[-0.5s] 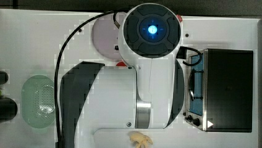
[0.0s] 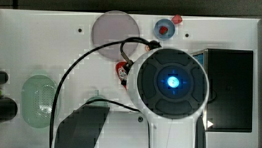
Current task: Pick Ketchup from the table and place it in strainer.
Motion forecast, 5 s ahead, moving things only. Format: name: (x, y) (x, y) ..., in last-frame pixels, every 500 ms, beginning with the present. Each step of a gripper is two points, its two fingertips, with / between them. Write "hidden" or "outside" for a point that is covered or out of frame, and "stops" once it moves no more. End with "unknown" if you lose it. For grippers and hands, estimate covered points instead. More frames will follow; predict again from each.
red ketchup bottle: (123, 74) hidden hidden hidden hidden (125, 75) (126, 75) (126, 75) (123, 73) (109, 73) (72, 83)
gripper: (152, 98)/(132, 74) (148, 84)/(128, 64) (139, 80)/(118, 73) (136, 73)/(117, 72) (134, 75)/(116, 77) (135, 85)/(118, 87) (135, 83)/(120, 85) (133, 81)/(121, 83) (132, 81)/(118, 84) (116, 80)/(99, 82) (71, 94)/(55, 94)

